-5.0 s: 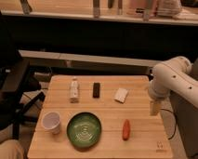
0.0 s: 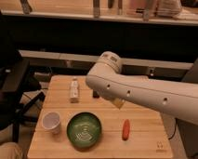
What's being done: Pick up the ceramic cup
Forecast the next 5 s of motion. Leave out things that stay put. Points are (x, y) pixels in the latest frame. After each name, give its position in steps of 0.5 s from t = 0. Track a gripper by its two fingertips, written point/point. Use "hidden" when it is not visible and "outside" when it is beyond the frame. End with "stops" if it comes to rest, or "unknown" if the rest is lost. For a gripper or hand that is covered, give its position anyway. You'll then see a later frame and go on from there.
robot's right gripper: (119, 108)/(99, 92) (117, 107)/(96, 93) (113, 106)/(91, 92) (109, 104)/(86, 91) (104, 103)/(80, 91) (99, 103)/(75, 92) (95, 103)/(71, 92) (91, 102)/(66, 93) (87, 103)/(61, 95) (85, 104)/(58, 98) (81, 107)/(53, 101)

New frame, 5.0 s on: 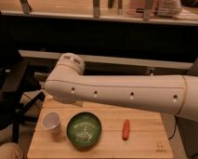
robot's right gripper: (81, 107)/(53, 101) (77, 110)/(49, 106) (73, 113)/(44, 112) (70, 117)/(40, 119) (70, 119)/(41, 122) (68, 125)/(39, 130) (65, 128)/(36, 133) (63, 128)/(34, 134) (63, 129)/(35, 136) (64, 131)/(36, 137) (64, 131)/(37, 137)

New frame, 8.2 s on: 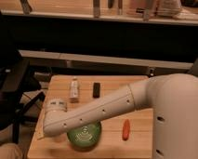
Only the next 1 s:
robot's right gripper: (65, 133)/(39, 141) (66, 130)/(40, 137) (69, 119)/(43, 125)

